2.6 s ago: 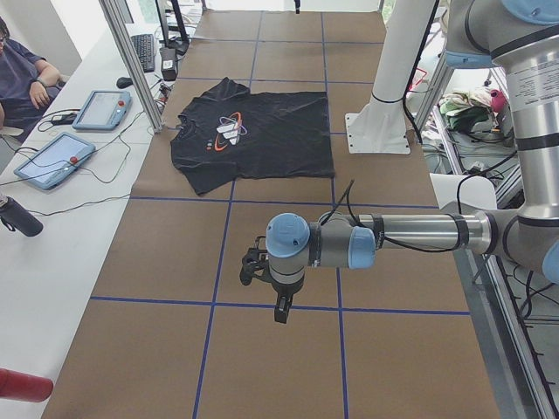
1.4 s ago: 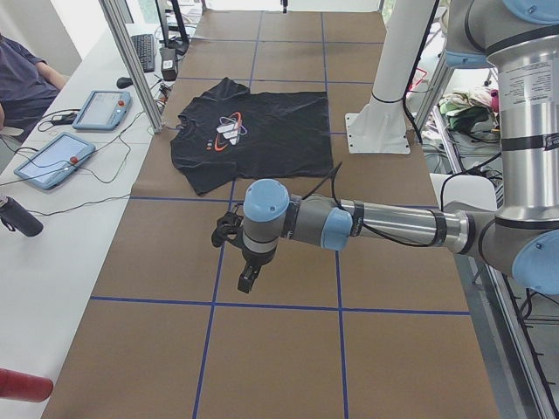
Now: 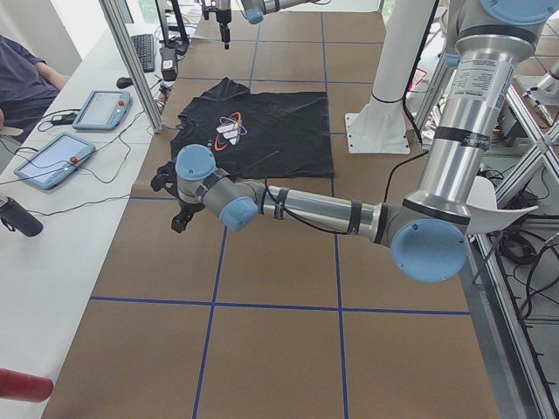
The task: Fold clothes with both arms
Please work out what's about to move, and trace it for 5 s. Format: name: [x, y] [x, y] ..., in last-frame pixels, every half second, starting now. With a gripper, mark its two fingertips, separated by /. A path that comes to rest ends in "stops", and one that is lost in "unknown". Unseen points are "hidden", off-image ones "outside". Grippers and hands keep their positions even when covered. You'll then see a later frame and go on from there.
robot's left gripper: [183, 227]/[200, 205] [191, 222]/[209, 201] stops
robot's right gripper: [227, 50]/[224, 42] [222, 73]/[220, 66] [224, 79]/[222, 73] [225, 81]/[223, 76] [225, 81]/[224, 78] [226, 81]/[225, 79] [224, 79]/[224, 79] [214, 80]/[214, 80] [208, 94]/[208, 94] [210, 107]/[210, 106] [210, 112]/[211, 110]

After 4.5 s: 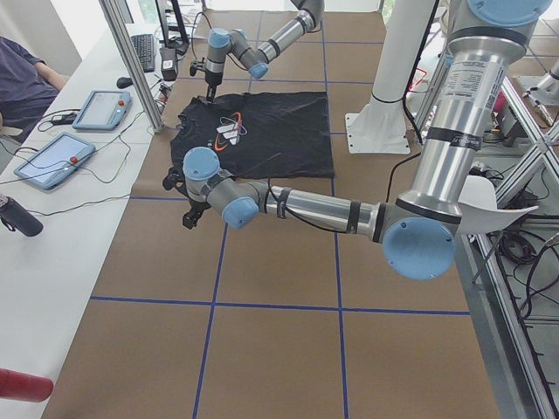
robot's left gripper: [194, 223]/[211, 202] [195, 222]/[212, 201] [189, 211]/[202, 190] [190, 200]/[199, 180] [191, 198]/[199, 181] [192, 197]/[196, 187] [194, 195]/[197, 187] [195, 193]/[197, 189] [195, 195]/[198, 188] [196, 195]/[199, 189] [197, 191]/[197, 191]
robot's right gripper: [210, 106]/[210, 106] [210, 112]/[211, 110] [207, 107]/[210, 97] [213, 89]/[213, 79] [222, 73]/[221, 64] stops

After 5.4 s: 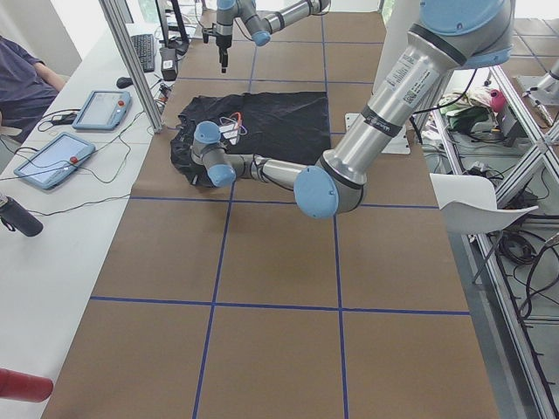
robot's left gripper: [196, 182]/[196, 182] [196, 151]/[196, 151] [208, 137]/[208, 137] [208, 137]/[208, 132] [216, 135]/[217, 118] [251, 150]/[254, 131] [293, 163]/[294, 144] [324, 171]/[324, 153] [331, 176]/[330, 158] [331, 178]/[330, 162] [331, 176]/[331, 166]
robot's right gripper: [224, 73]/[221, 63] [223, 73]/[221, 63] [223, 73]/[221, 63] [223, 73]/[222, 64] [227, 74]/[226, 66] [262, 78]/[261, 70] [302, 79]/[300, 71] [321, 80]/[318, 72] stops

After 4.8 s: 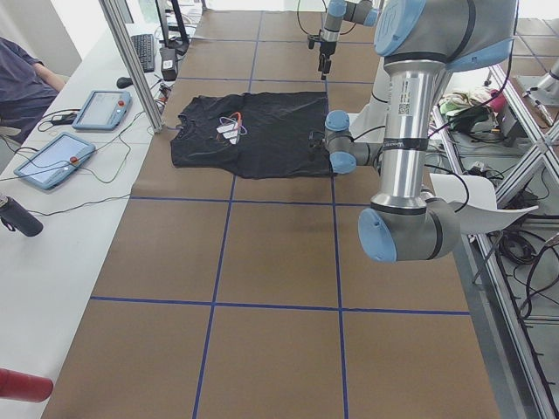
robot's left gripper: [331, 176]/[331, 165] [332, 176]/[331, 167] [331, 172]/[331, 171] [332, 169]/[332, 169] [332, 167]/[332, 167] [332, 166]/[332, 166] [332, 166]/[332, 166] [332, 166]/[332, 166] [332, 166]/[332, 166] [333, 163]/[333, 163] [343, 149]/[343, 149]
robot's right gripper: [322, 80]/[319, 71] [322, 80]/[319, 71] [323, 80]/[320, 72] [326, 86]/[323, 77] [329, 92]/[327, 83] [329, 94]/[327, 86] [327, 94]/[325, 88] [325, 97]/[323, 91] [323, 94]/[322, 93] [323, 92]/[323, 92] [336, 81]/[336, 81]

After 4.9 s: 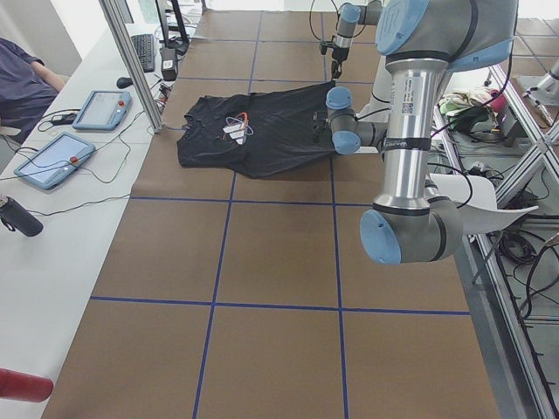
black T-shirt: [259, 130] [268, 130] [271, 130] [264, 130] [256, 131] [251, 131] [249, 132] [246, 133] stops
robot's left gripper: [340, 152]/[340, 151] [355, 138]/[355, 137] [335, 139]/[334, 138] [290, 137]/[290, 137] [259, 130]/[259, 130] [232, 133]/[232, 133] [212, 145]/[212, 144] [211, 163]/[211, 163] [208, 164]/[208, 163] [204, 163]/[204, 162] [202, 164]/[207, 152]
robot's right gripper: [332, 84]/[332, 84] [348, 72]/[348, 72] [335, 67]/[335, 67] [301, 68]/[301, 68] [277, 61]/[277, 60] [252, 61]/[252, 61] [234, 70]/[234, 70] [230, 78]/[230, 78] stops

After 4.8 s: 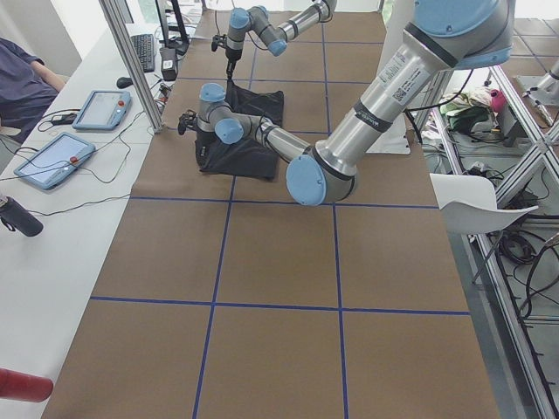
black T-shirt: [242, 134] [242, 134] [241, 134] [241, 134] [241, 134] [241, 134] [242, 141] [243, 149] [244, 157] [236, 167] [228, 177]
robot's left gripper: [203, 163]/[204, 158] [209, 168]/[217, 152] [235, 178]/[243, 160] [261, 181]/[267, 163] [267, 182]/[272, 165] [269, 182]/[273, 168] [271, 174]/[271, 173] [274, 182]/[274, 181] [250, 211]/[251, 211] [203, 224]/[203, 224] [168, 223]/[169, 222]
robot's right gripper: [230, 78]/[230, 77] [230, 77]/[232, 69] [237, 76]/[238, 66] [238, 76]/[240, 67] [238, 76]/[240, 67] [239, 76]/[240, 67] [239, 76]/[240, 67] [239, 77]/[241, 67] stops

